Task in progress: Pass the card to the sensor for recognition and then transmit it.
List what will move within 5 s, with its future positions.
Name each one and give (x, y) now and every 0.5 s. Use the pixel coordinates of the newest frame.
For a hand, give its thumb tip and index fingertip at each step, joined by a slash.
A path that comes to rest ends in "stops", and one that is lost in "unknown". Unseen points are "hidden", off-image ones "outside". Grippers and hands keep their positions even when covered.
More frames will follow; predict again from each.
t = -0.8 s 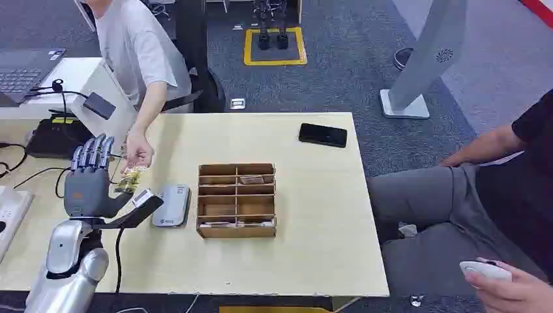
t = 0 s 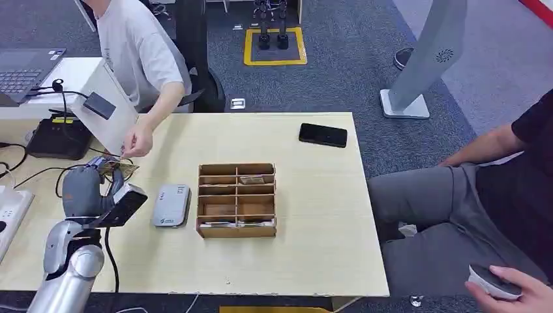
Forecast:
gold card: (124, 169) (136, 177) (148, 186) (158, 193) (161, 196) (159, 198) (155, 199) (157, 201) (131, 159) (105, 115) (120, 111)
round white and black remote: (494, 283) (467, 278) (445, 273) (423, 267) (410, 275) (409, 287) (412, 282) (444, 272) (444, 237) (432, 202) (428, 198)
dark smartphone: hidden hidden hidden (88, 43) (95, 33) (96, 28) (97, 30) (98, 31) (99, 32) (99, 35) (97, 42)
left robot hand: (118, 170)/(115, 163) (129, 176)/(126, 170) (140, 183)/(137, 179) (150, 191)/(147, 187) (154, 194)/(150, 188) (153, 197)/(146, 190) (153, 201)/(145, 192) (156, 204)/(150, 194) (126, 161)/(121, 155) (95, 117)/(91, 114) (114, 113)/(107, 107)
human hand (white shirt, with phone) on the left: outside outside (84, 52)/(79, 56) (96, 34)/(86, 47) (107, 24)/(90, 37) (102, 23)/(85, 30) (101, 24)/(85, 31) (102, 25)/(87, 33) (103, 26)/(88, 34) (102, 28)/(90, 37) (100, 34)/(92, 45)
human hand (white shirt) on the right: (126, 150)/(123, 156) (126, 146)/(124, 151) (126, 143)/(124, 147) (130, 73)/(131, 71) (131, 12)/(132, 8) (130, 2)/(132, 0) (130, 2)/(132, 0) (130, 3)/(132, 0) (131, 3)/(133, 0) (133, 6)/(134, 1) (143, 63)/(144, 72)
human hand (with wristwatch) on the right: (491, 268)/(466, 284) (465, 265)/(442, 280) (443, 261)/(423, 276) (420, 257)/(405, 273) (406, 266)/(394, 283) (404, 278)/(395, 296) (408, 272)/(397, 291) (445, 262)/(415, 277) (453, 231)/(417, 239) (451, 202)/(413, 201) (448, 200)/(410, 197)

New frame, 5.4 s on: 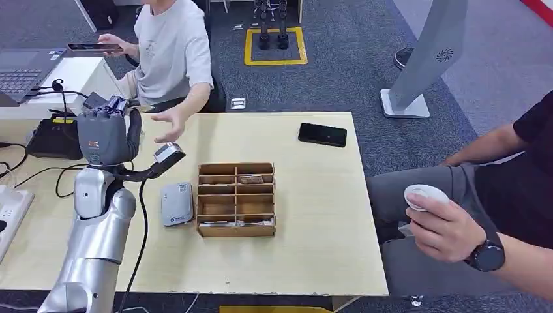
gold card: (134, 108) (134, 103) (134, 101) (125, 117) (133, 126) (131, 138) stops
round white and black remote: (427, 197) (442, 203) (505, 197) (508, 181) (463, 175) (448, 182) (442, 187) (454, 184) (486, 170) (518, 156) (505, 164)
dark smartphone: (95, 47) (96, 48) (97, 41) (99, 37) (101, 35) (103, 33) (105, 32) (105, 31) (105, 29) (105, 26) hidden
left robot hand: (135, 110)/(123, 101) (135, 113)/(116, 95) (150, 136)/(109, 88) (189, 190)/(178, 138) (209, 200)/(211, 150) (226, 197)/(226, 146) (228, 201)/(228, 150) (225, 197)/(225, 154) (223, 192)/(222, 164) (220, 186)/(220, 174) (160, 105)/(157, 93)
human hand (white shirt, with phone) on the left: (98, 38)/(93, 50) (101, 38)/(94, 51) (101, 34)/(95, 45) (103, 30)/(96, 40) (105, 29)/(97, 39) (108, 29)/(100, 37) (110, 29)/(102, 36) (110, 28)/(101, 35) (112, 26)/(97, 32) (113, 24)/(93, 29) (113, 23)/(98, 29)
human hand (white shirt) on the right: (152, 118)/(156, 141) (149, 101)/(140, 108) (147, 105)/(143, 110) (128, 124)/(126, 130) (127, 131)/(126, 137) (125, 135)/(124, 141) (126, 139)/(122, 145) (127, 142)/(124, 148) (126, 141)/(122, 147) (125, 140)/(120, 147) (125, 141)/(125, 149)
human hand (with wristwatch) on the right: (447, 200)/(408, 196) (461, 205)/(422, 201) (520, 199)/(481, 190) (521, 180)/(486, 176) (474, 176)/(444, 174) (459, 181)/(428, 181) (454, 185)/(423, 186) (466, 182)/(434, 184) (498, 169)/(464, 169) (531, 156)/(493, 154) (522, 163)/(484, 165)

